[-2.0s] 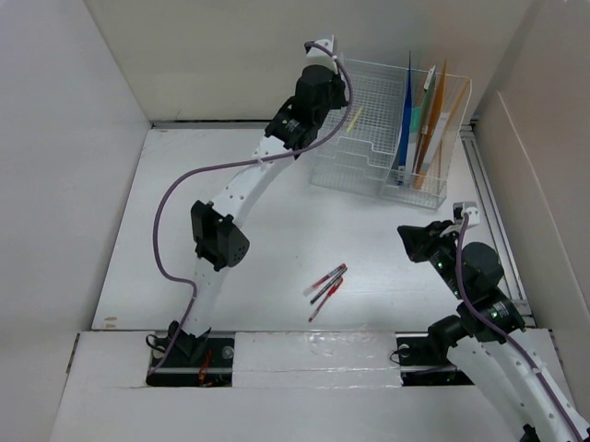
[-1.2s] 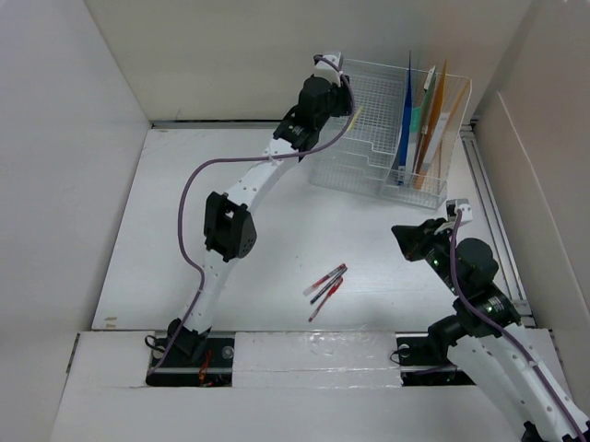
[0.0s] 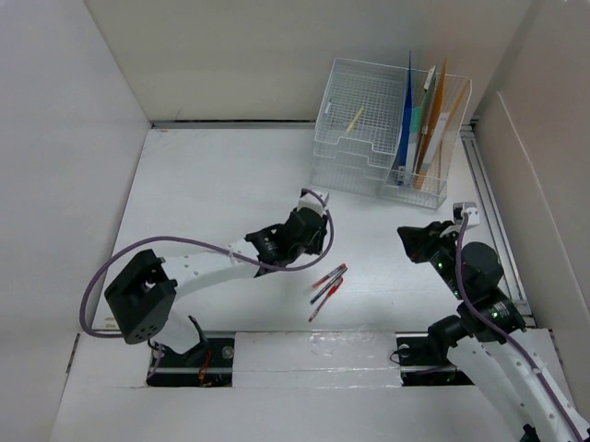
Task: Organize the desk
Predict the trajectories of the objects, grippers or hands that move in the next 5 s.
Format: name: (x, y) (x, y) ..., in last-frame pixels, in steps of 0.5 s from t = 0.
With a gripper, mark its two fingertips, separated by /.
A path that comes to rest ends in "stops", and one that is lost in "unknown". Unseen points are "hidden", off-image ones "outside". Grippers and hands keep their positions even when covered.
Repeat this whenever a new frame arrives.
red pen with clear cap: (324, 279) (324, 279) (324, 279) (324, 279) (324, 279) (324, 279) hidden (350, 81) hidden (350, 114) (350, 114)
robot's left gripper: (312, 233)/(322, 236) (298, 256)/(308, 259) (306, 264)/(314, 267) (319, 272)/(327, 276) (320, 276)/(325, 278) (320, 267)/(322, 268) (352, 148)/(355, 148) (361, 100)/(363, 101) (352, 90)/(358, 91) (342, 103)/(357, 106) (334, 219)/(342, 222)

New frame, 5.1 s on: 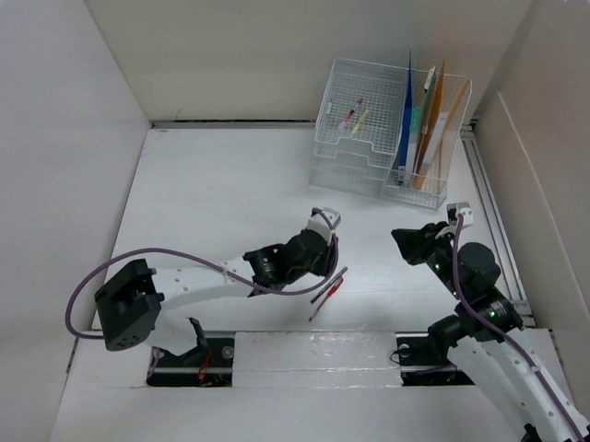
dark gray pen: (329, 285) (329, 285) (329, 285) (329, 284) hidden hidden hidden hidden hidden (342, 105) (342, 105)
robot's left gripper: (327, 252)/(335, 256) (321, 290)/(327, 294) (322, 288)/(327, 291) (323, 284)/(329, 287) (326, 281)/(328, 283) (356, 203)/(359, 204) (359, 99)/(362, 100) (337, 92)/(340, 92) (338, 88)/(354, 90) (341, 161)/(358, 167) (311, 272)/(327, 279)

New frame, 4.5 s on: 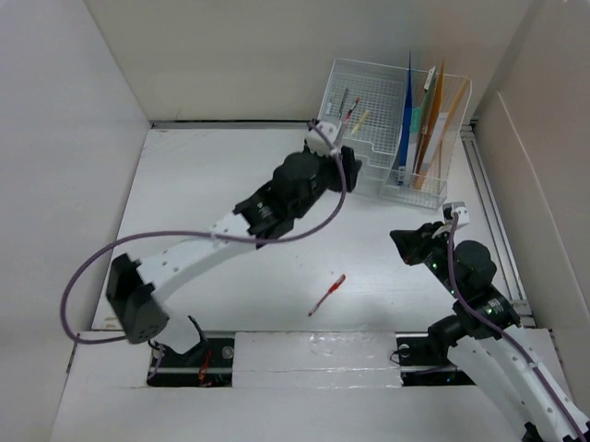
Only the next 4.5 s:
pen with red cap: (326, 296) (326, 296) (326, 294) hidden (359, 110) (350, 88) (352, 101) (348, 98) stops
robot's left gripper: (340, 153)/(357, 159) (309, 269)/(325, 276) (321, 291)/(329, 295) (327, 290)/(329, 291) (354, 179)/(357, 180) (353, 75)/(356, 75) (340, 84)/(351, 85) (331, 86)/(365, 90) (317, 105)/(357, 113) (226, 182)/(257, 181)
robot's right gripper: (390, 231)/(392, 231) (392, 228)/(397, 227) (393, 226)/(397, 226) (394, 226)/(398, 225) (393, 226)/(396, 226) (392, 227)/(394, 226) (391, 227)/(394, 227) (391, 227)/(394, 227) (399, 219)/(427, 213) (434, 220)/(463, 210)

